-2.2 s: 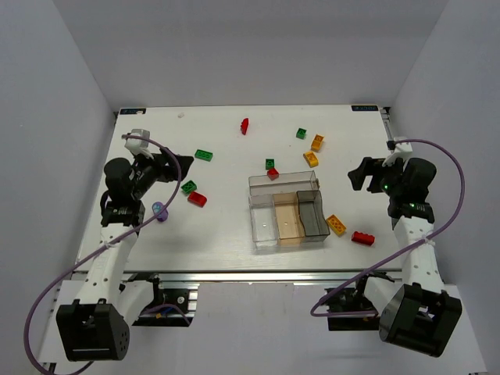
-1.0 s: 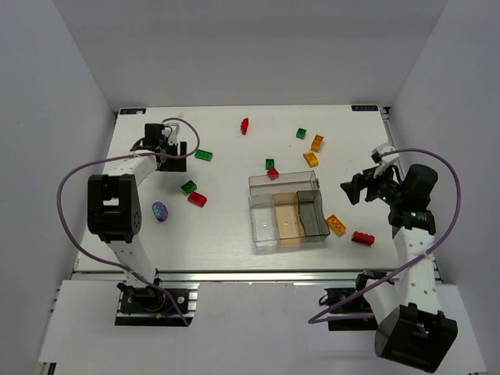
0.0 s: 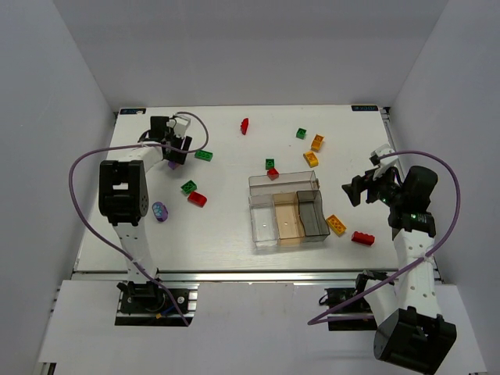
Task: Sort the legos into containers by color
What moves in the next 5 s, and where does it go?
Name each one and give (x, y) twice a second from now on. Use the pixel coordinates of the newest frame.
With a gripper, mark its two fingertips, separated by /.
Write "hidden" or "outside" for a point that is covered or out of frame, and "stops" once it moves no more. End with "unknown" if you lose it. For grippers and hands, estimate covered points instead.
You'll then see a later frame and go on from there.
flat purple brick: (177, 162) (180, 162) (190, 160) (249, 156) (276, 171) (276, 183) (275, 188) stops
rounded purple brick with blue print: (159, 212) (159, 212) (159, 212) hidden hidden hidden (159, 212) (159, 212) (159, 212) (161, 212) (209, 177)
robot's left gripper: (168, 153)/(184, 159) (173, 160)/(183, 164) (191, 155)/(198, 157) (256, 161)/(259, 168) (276, 169)/(277, 177) (276, 170)/(279, 185) (244, 163)/(244, 163) (147, 196)/(169, 183) (146, 218)/(169, 207) (156, 216)/(168, 211) (207, 177)/(216, 180)
robot's right gripper: (343, 184)/(365, 172) (344, 184)/(365, 172) (344, 184)/(366, 172) (353, 180)/(353, 180) (353, 180)/(353, 180) (350, 181)/(355, 179) (350, 182)/(358, 177) stops

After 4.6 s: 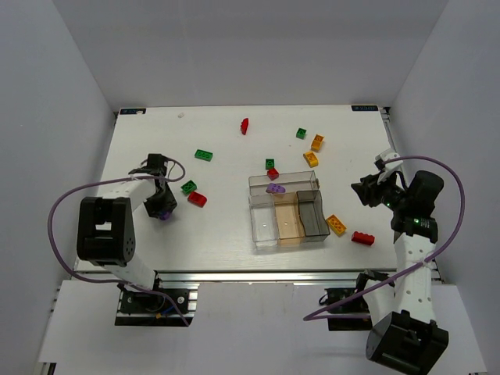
rounded purple brick with blue print: (162, 212) (222, 167) (256, 169) (279, 177) (292, 186) stops
long yellow brick: (336, 225) (336, 225) (336, 225) (336, 225) (336, 225) (336, 225) (336, 225) (335, 224) hidden (314, 194) (311, 208)
robot's left gripper: (158, 216)/(170, 211) (219, 171)/(227, 176) (263, 157)/(266, 167) (274, 174)/(277, 185) (276, 169)/(281, 186) (237, 156)/(247, 163) (199, 155)/(224, 162) (195, 152)/(221, 159) (193, 152)/(219, 158) (194, 155)/(220, 162) (195, 156)/(220, 163)
robot's right gripper: (352, 183)/(360, 179) (353, 183)/(360, 179) (355, 183)/(363, 179) (356, 184)/(364, 179) (346, 192)/(365, 178) (343, 211)/(357, 196) (338, 231)/(351, 216) (333, 233)/(344, 220) (340, 219)/(346, 213) (317, 189)/(322, 182) (313, 212)/(318, 202)

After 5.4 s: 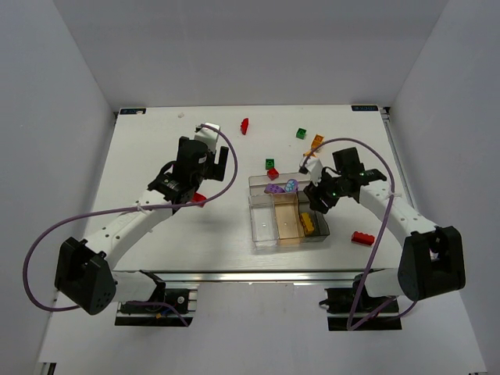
short yellow brick: (311, 159) (311, 159) (311, 159) (312, 160) (310, 168) (307, 188) (310, 204) stops
robot's left gripper: (195, 156)/(220, 163) (194, 156)/(220, 163) (194, 156)/(220, 162) (194, 156)/(220, 162) (194, 156)/(220, 163) (203, 158)/(228, 165) (235, 168)/(253, 179) (246, 170)/(260, 183) (245, 170)/(259, 182) (242, 169)/(257, 182) (241, 170)/(256, 183)
robot's right gripper: (311, 207)/(318, 196) (301, 163)/(319, 153) (304, 161)/(319, 155) (309, 160)/(316, 158) (308, 161)/(314, 156) (306, 200)/(310, 194) (310, 216)/(318, 208) (312, 192)/(314, 190) (312, 139)/(330, 140) (311, 139)/(331, 144) (315, 143)/(322, 145)

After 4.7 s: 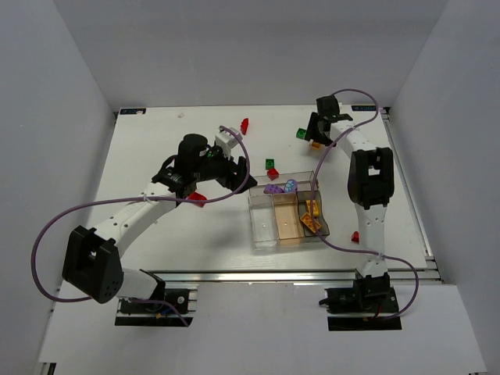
orange-yellow stepped brick: (317, 142) (320, 145) (303, 161) (306, 199) (310, 217) (310, 221) stops
chunky red brick: (197, 199) (197, 199) (197, 199) (197, 199) (197, 199) (197, 199) (197, 199) (201, 198) (252, 199) (278, 203) (287, 213)
robot's left gripper: (241, 170)/(257, 182) (239, 169)/(255, 182) (221, 165)/(243, 171) (212, 160)/(235, 165) (204, 166)/(229, 167) (190, 199)/(204, 192) (188, 207)/(205, 194) (198, 201)/(205, 196) (250, 198)/(256, 199) (279, 203)/(285, 205) (282, 199)/(298, 200)
robot's right gripper: (311, 141)/(327, 145) (317, 146)/(325, 148) (304, 165)/(308, 158) (308, 207)/(310, 200) (308, 211)/(313, 197) (321, 188)/(340, 173) (334, 178)/(357, 168) (340, 177)/(364, 168) (357, 176)/(357, 176) (363, 177)/(363, 177) (363, 179)/(367, 178)

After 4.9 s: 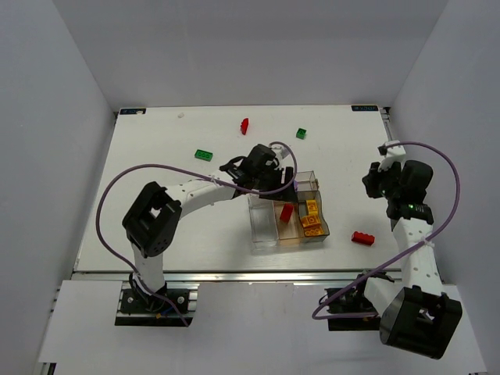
long red brick: (362, 238) (362, 238) (362, 238) (362, 238) (350, 207) (305, 193) (295, 200) (287, 217) (287, 225) (287, 231) (287, 231)
robot's left gripper: (281, 199)/(297, 201) (276, 186)/(277, 186) (211, 160)/(237, 169) (208, 158)/(234, 167) (206, 157)/(233, 166) (205, 160)/(232, 168) (208, 163)/(234, 172) (231, 134)/(255, 139) (233, 133)/(254, 135) (236, 131)/(256, 133) (238, 130)/(251, 130)
robot's right gripper: (364, 178)/(366, 178) (351, 194)/(353, 190) (357, 230)/(358, 209) (357, 241)/(357, 227) (346, 211)/(347, 205) (297, 189)/(299, 185) (286, 195)/(290, 192) (283, 205)/(293, 196) (322, 170)/(324, 169) (326, 172)/(330, 170) (328, 171)/(332, 170)

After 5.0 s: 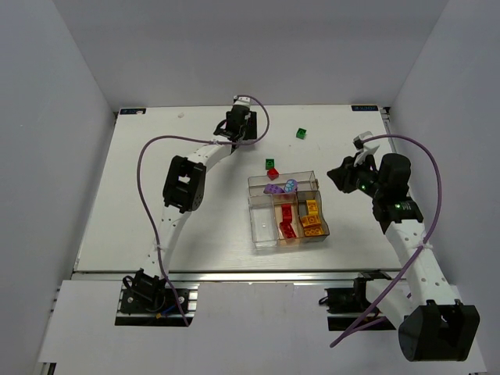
red sloped brick: hidden (246, 127) (250, 135) (254, 142) (266, 183) (276, 209) (284, 214) stops
robot's left gripper: (237, 130)/(252, 131) (241, 128)/(245, 128) (238, 134)/(241, 135) (243, 132)/(246, 132) (260, 187)/(263, 188) (273, 208)/(276, 208) (277, 210)/(289, 210) (257, 177)/(258, 177) (171, 186)/(197, 188) (170, 181)/(196, 182) (170, 181)/(196, 182)
robot's right gripper: (328, 171)/(332, 170) (329, 171)/(332, 170) (330, 171)/(332, 170) (330, 171)/(332, 170) (337, 170)/(340, 169) (344, 169)/(347, 168) (345, 169)/(348, 168) (321, 162)/(327, 157) (272, 143)/(287, 137) (261, 167)/(279, 161) (263, 173)/(281, 168)

